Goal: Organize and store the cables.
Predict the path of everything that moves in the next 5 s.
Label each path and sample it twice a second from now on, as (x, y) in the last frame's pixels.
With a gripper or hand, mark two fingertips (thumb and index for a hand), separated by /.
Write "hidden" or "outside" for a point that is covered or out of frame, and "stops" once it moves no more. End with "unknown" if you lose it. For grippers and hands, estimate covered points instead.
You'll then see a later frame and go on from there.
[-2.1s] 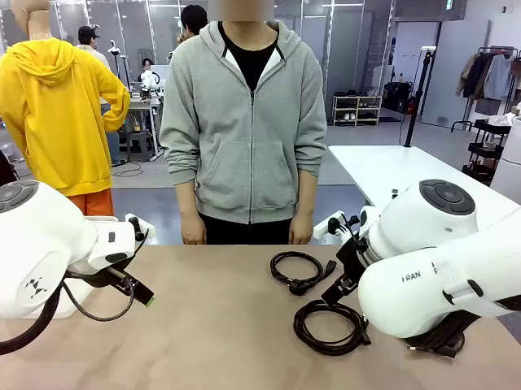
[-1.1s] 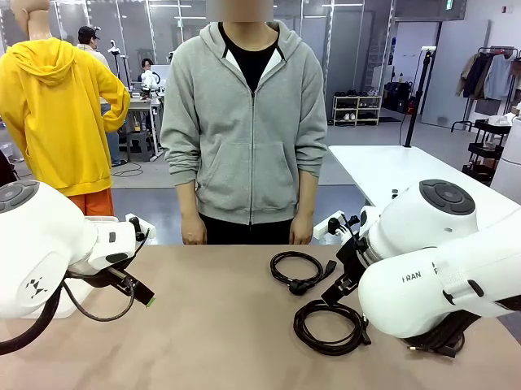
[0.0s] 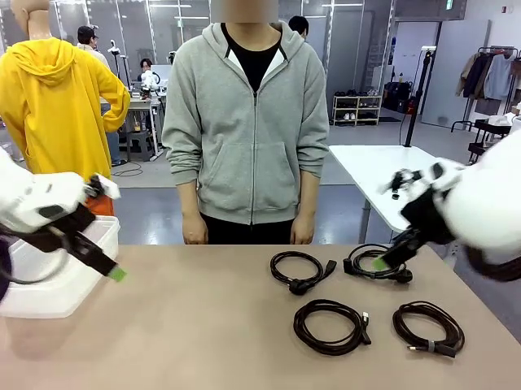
coiled black power cable: (300, 272) (300, 272) (300, 272) (300, 272) (295, 267) (290, 250) (302, 207) (317, 180) (344, 168) (357, 159) (367, 152)
hand on the left: (206, 242)/(201, 246) (207, 242)/(202, 246) (210, 241)/(205, 245) (218, 240)/(214, 244) (227, 238)/(222, 242) (240, 233)/(237, 238) (296, 194)/(303, 205) (329, 172)/(335, 183) (364, 157)/(369, 165) (374, 167)/(380, 175) (378, 172)/(383, 181)
hand on the right: (292, 241)/(298, 245) (292, 241)/(298, 245) (294, 244)/(301, 250) (308, 263)/(324, 273) (306, 263)/(318, 272) (303, 238)/(314, 249) (306, 190)/(314, 196) (321, 165)/(330, 170) (346, 151)/(353, 157) (357, 142)/(363, 148) (364, 135)/(370, 141)
robot's left gripper: (114, 276)/(94, 257) (15, 247)/outside outside stops
robot's right gripper: (403, 243)/(384, 264) (488, 240)/(476, 260) (511, 240)/(498, 260) (506, 240)/(494, 260) (506, 240)/(494, 260) (506, 240)/(494, 260) (490, 233)/(481, 258) (445, 216)/(449, 244) (402, 232)/(404, 258) (399, 235)/(399, 260) (390, 244)/(390, 268)

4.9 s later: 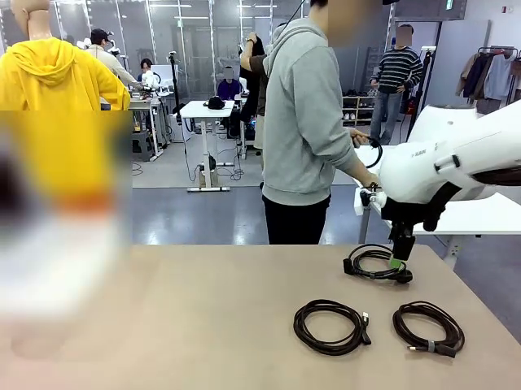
coiled black power cable: (365, 152) (374, 153) (373, 156) (365, 163) (367, 151) (368, 149) (365, 161) (365, 161) (366, 161) hidden hidden
coiled black power cable: (377, 265) (377, 265) (377, 265) (377, 265) (377, 265) (377, 264) (379, 254) (385, 235) (386, 236) (371, 229) (312, 231)
hand on the left: (378, 180)/(383, 189) (377, 141)/(383, 145) (367, 139)/(372, 145) (360, 144)/(366, 150) (356, 138)/(363, 146) (356, 134)/(362, 142) (358, 136)/(364, 143) (359, 140)/(365, 147) (358, 147)/(362, 154) (351, 143)/(357, 150) outside
hand on the right: (362, 136)/(369, 141) (370, 133)/(377, 138) (361, 136)/(367, 141) (353, 142)/(361, 147) (352, 134)/(359, 141) (353, 129)/(360, 137) (356, 134)/(363, 140) (358, 135)/(365, 142) (357, 138)/(364, 145) (351, 134)/(359, 142) outside
robot's right gripper: (394, 240)/(395, 265) (381, 259)/(378, 282) (374, 264)/(371, 285) (375, 265)/(373, 285) (375, 272)/(375, 281) (374, 277)/(374, 278) (376, 268)/(375, 272) (384, 243)/(384, 246) (384, 247)/(384, 250) (376, 242)/(376, 246) (306, 235)/(306, 239)

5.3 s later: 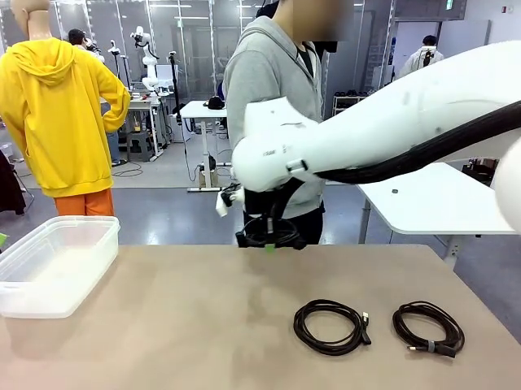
coiled black power cable: (270, 233) (246, 272) (242, 284) stops
hand on the left: outside outside (358, 120)/(369, 120) outside outside outside outside (364, 114)/(375, 114) (364, 114)/(374, 117) (364, 117)/(372, 123) (363, 123)/(370, 131)
robot's left gripper: outside outside outside outside (9, 246)/outside (114, 239)/(94, 221) (195, 231)/(176, 210) (230, 256)/(215, 230) (231, 258)/(217, 232) (232, 263)/(219, 237) (222, 283)/(216, 256)
robot's right gripper: (270, 247)/(270, 252) (244, 285)/(243, 289) (241, 287)/(239, 299) (244, 274)/(240, 295) (269, 248)/(265, 270) (348, 226)/(346, 248) (423, 241)/(421, 263) (460, 252)/(454, 274) stops

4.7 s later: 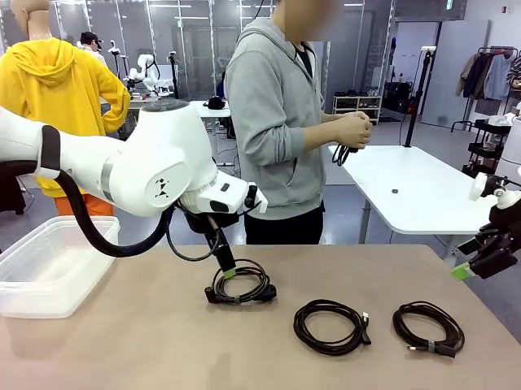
coiled black power cable: (346, 146) (343, 151) (346, 156) (346, 159) (345, 160) (343, 161) (345, 158) (339, 156) (334, 169) (340, 174) (322, 189)
coiled black power cable: (241, 284) (241, 284) (241, 284) (241, 284) (240, 283) (240, 281) (238, 260) (234, 235) (233, 233) (224, 225) (171, 222)
hand on the left: (364, 119)/(371, 125) (362, 126)/(369, 136) (361, 129)/(368, 138) (360, 127)/(368, 136) (360, 130)/(367, 137) (359, 138)/(367, 143) (361, 133)/(368, 137) (358, 137)/(366, 142) (353, 156)/(359, 163) (345, 168)/(351, 179) (321, 183)/(325, 198)
hand on the right: (361, 114)/(370, 121) (361, 120)/(370, 128) (362, 125)/(370, 135) (362, 129)/(368, 143) (360, 130)/(366, 144) (358, 130)/(364, 141) (359, 127)/(368, 134) (359, 129)/(369, 138) (353, 149)/(360, 161) (346, 163)/(356, 172) (327, 179)/(338, 187)
robot's left gripper: (229, 274)/(217, 247) (224, 286)/(220, 260) (235, 298)/(234, 273) (238, 306)/(238, 282) (239, 303)/(239, 298) (238, 304)/(238, 297) (236, 282)/(236, 277) (231, 248)/(231, 243) (230, 251)/(231, 246) (223, 244)/(224, 239) (179, 229)/(181, 224)

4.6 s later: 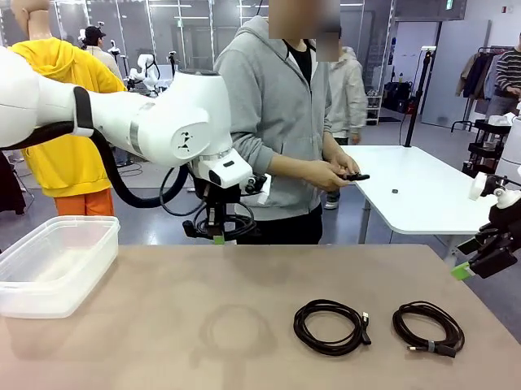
coiled black power cable: (342, 175) (317, 192) (292, 210) (271, 230) (263, 260) (259, 274) (258, 277) stops
coiled black power cable: (221, 223) (158, 221) (95, 219) (46, 219) (53, 232) (54, 246) (52, 260) (50, 274) stops
coiled black USB cable: (331, 327) (331, 327) (331, 327) (331, 327) (331, 327) (331, 327) (331, 327) (331, 327) (334, 326) (337, 325) (336, 295)
hand on the left: (344, 170)/(349, 182) (316, 187)/(319, 202) (288, 203)/(289, 221) (264, 224)/(261, 243) (252, 257)/(244, 273) (259, 258)/(251, 271) (279, 238)/(274, 248) (299, 217)/(296, 226) (334, 254)/(330, 269) (370, 292)/(364, 312) (366, 273)/(360, 289)
hand on the right: (345, 165)/(355, 173) (322, 183)/(333, 190) (300, 201)/(311, 208) (287, 215)/(298, 222) (315, 216)/(319, 223) (323, 216)/(325, 223) (320, 216)/(322, 223) (316, 215)/(319, 223) outside outside outside
robot's left gripper: (217, 240)/(218, 235) (165, 228)/(167, 223) (85, 234)/(89, 229) (24, 241)/(28, 235) (43, 255)/(46, 250) (41, 268)/(49, 255) (38, 264)/(50, 245) (30, 262)/(46, 237) (31, 263)/(46, 238) (31, 263)/(46, 238) (29, 256)/(44, 231)

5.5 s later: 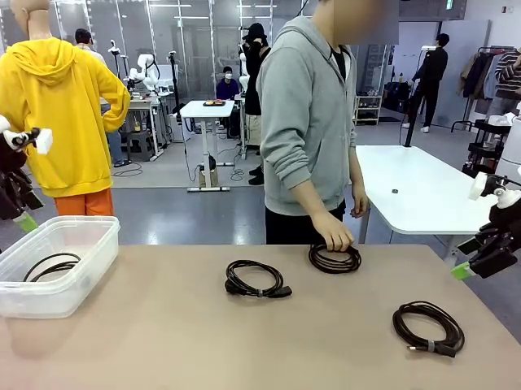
coiled black USB cable: (335, 258) (344, 224) (351, 167) (354, 163) (354, 163) (352, 159) (348, 154) (355, 144) (365, 134) hidden (380, 154)
hand on the left: (352, 240)/(345, 249) (361, 204)/(356, 212) (371, 152)/(375, 159) (370, 158)/(375, 165) (367, 158)/(372, 166) (369, 153)/(373, 161) (372, 147)/(375, 155) (377, 164)/(379, 171) (383, 185)/(384, 192) (387, 190)/(393, 195) (381, 189)/(379, 197)
hand on the right: (356, 211)/(356, 217) (357, 190)/(359, 198) (370, 155)/(371, 169) (370, 156)/(375, 168) (368, 155)/(373, 166) (368, 151)/(373, 162) (364, 146)/(370, 156) (365, 136)/(369, 145) (367, 125)/(367, 133) outside (390, 145)/(386, 152)
robot's left gripper: (31, 230)/(39, 209) (43, 255)/(41, 237) (45, 260)/(42, 241) (47, 259)/(45, 240) (158, 241)/(150, 221) (215, 247)/(209, 221) (226, 253)/(221, 226) (233, 265)/(233, 238) (248, 273)/(250, 251) (257, 285)/(258, 264) (262, 295)/(259, 273)

